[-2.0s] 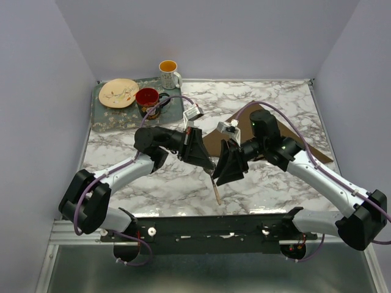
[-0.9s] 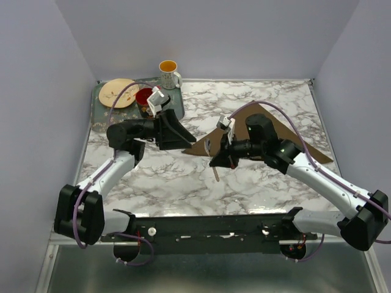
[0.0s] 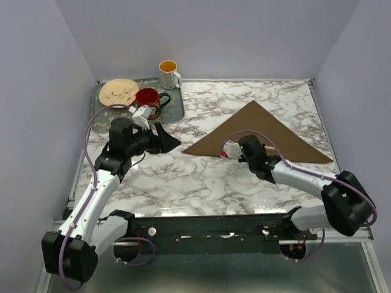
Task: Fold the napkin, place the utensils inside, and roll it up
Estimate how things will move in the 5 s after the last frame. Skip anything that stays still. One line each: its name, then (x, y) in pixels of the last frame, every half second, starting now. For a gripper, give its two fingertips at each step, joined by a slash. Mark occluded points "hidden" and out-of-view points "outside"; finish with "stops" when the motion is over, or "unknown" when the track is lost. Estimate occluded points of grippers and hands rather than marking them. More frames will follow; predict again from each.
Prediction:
robot's left gripper: (170, 141)/(180, 141) (169, 141)/(179, 141) (169, 141)/(180, 142) (169, 141)/(180, 142) (205, 149)/(213, 150) (228, 150)/(236, 151) (229, 147)/(234, 147) (228, 149)/(233, 149) (235, 151)/(235, 151) (238, 150)/(238, 150) (237, 153)/(237, 153)
robot's right gripper: (257, 145)/(257, 145) (249, 146)/(249, 146) (250, 149)/(250, 149) (250, 154)/(252, 146) (252, 135)/(269, 127) (261, 140)/(276, 146) (259, 142)/(274, 149) (264, 139)/(279, 146) stops

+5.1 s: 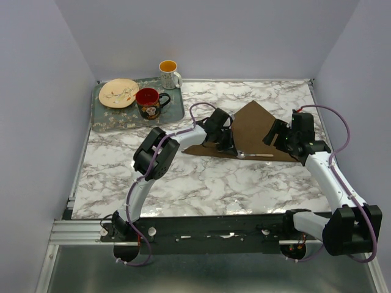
robot's left gripper: (237, 154)/(237, 154) (238, 152)/(238, 152) (235, 153)/(237, 152) (235, 150)/(237, 150) (235, 152)/(235, 152) (234, 150)/(238, 150) (210, 139)/(220, 138) (145, 129)/(156, 125) (144, 141)/(154, 137) stops
robot's right gripper: (265, 139)/(280, 146) (265, 140)/(280, 146) (264, 140)/(279, 146) (263, 141)/(278, 147) (263, 141)/(279, 147) (263, 141)/(278, 147) (255, 145)/(274, 147) (190, 143)/(201, 137) (184, 149)/(188, 146) (183, 153)/(188, 149) (183, 154)/(189, 150)

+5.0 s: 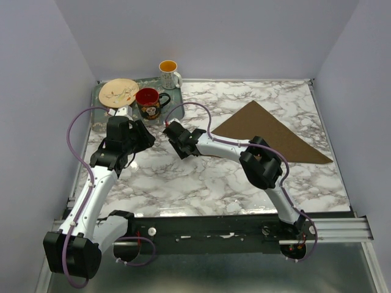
brown cloth napkin: (257, 136) (258, 136) (266, 136) (269, 136) stops
robot's left gripper: (145, 141)/(154, 137) (146, 141)/(155, 138) (154, 140)/(162, 136) (157, 139)/(165, 135) (158, 139)/(166, 135) (159, 139)/(167, 136) (161, 139)/(168, 135) (162, 138)/(170, 135) (167, 139)/(174, 136) (170, 139)/(179, 136) (181, 140)/(190, 139)
robot's right gripper: (183, 154)/(189, 150) (189, 147)/(189, 147) (235, 141)/(235, 141) (261, 147)/(261, 147) (273, 147)/(273, 147) (277, 149)/(277, 149) (278, 153)/(279, 153) (276, 150)/(288, 157) (275, 149)/(285, 154) (291, 145)/(303, 155) (328, 155)/(331, 166)

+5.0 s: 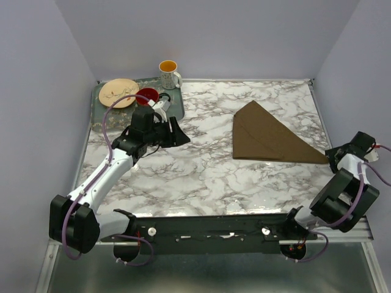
brown cloth napkin: (271, 136) (271, 136) (271, 136) (271, 136) (271, 136) (271, 136) (271, 136) (271, 136) (269, 136) (263, 134) (259, 133)
robot's left gripper: (181, 140)/(190, 139) (184, 140)/(192, 140) (185, 141)/(194, 140) (185, 141)/(194, 140) (185, 140)/(194, 140) (186, 140)/(194, 139) (186, 139)/(194, 139) (186, 140)/(194, 139) (186, 140)/(194, 139) (187, 139)/(196, 138) (188, 142)/(197, 141)
robot's right gripper: (328, 155)/(331, 166) (325, 157)/(329, 167) (326, 155)/(330, 164) (324, 155)/(329, 165) (326, 157)/(330, 166) (330, 153)/(335, 164) (327, 160)/(331, 167) (327, 160)/(330, 164) (324, 154)/(324, 154) (290, 129)/(290, 129) (264, 130)/(264, 130)

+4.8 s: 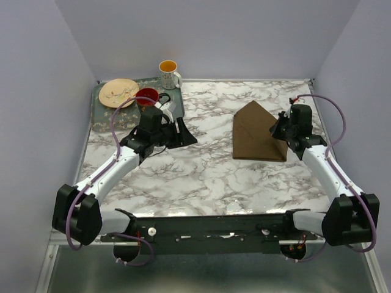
robot's left gripper: (187, 142)/(197, 140) (188, 143)/(198, 141) (190, 144)/(199, 142) (192, 145)/(201, 144) (193, 145)/(202, 144) (194, 146)/(204, 145) (195, 147)/(205, 146) (195, 148)/(205, 146) (197, 149)/(206, 148) (216, 142)/(223, 141) (239, 146)/(241, 146)
robot's right gripper: (272, 129)/(272, 129) (254, 132)/(254, 132) (254, 133)/(254, 133) (270, 137)/(270, 137) (263, 132)/(263, 132) (248, 140)/(248, 140) (242, 146)/(242, 146) (237, 147)/(237, 147) (241, 148)/(241, 148) (243, 141)/(256, 142) (266, 149)/(270, 150)

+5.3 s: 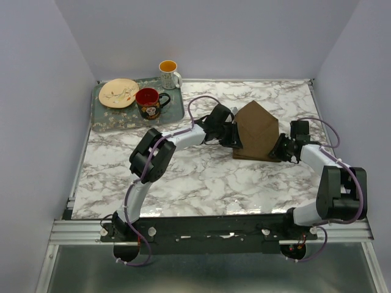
brown cloth napkin: (256, 133) (256, 133) (256, 133) (256, 133) (256, 133) (255, 134) (250, 140) (240, 153) stops
robot's left gripper: (239, 147)/(242, 146) (237, 146)/(240, 146) (241, 151)/(245, 152) (238, 148)/(245, 149) (229, 146)/(237, 148) (225, 147)/(233, 149) (220, 147)/(228, 148) (210, 143)/(218, 144) (186, 134)/(195, 134) (172, 136)/(181, 134) (171, 139)/(180, 137)
robot's right gripper: (270, 155)/(273, 156) (272, 151)/(276, 153) (273, 151)/(277, 154) (272, 137)/(274, 138) (266, 144)/(266, 144) (265, 151)/(265, 151) (257, 159)/(257, 159) (227, 166)/(227, 166) (215, 156)/(225, 154) (208, 168)/(220, 159) (212, 169)/(220, 162)

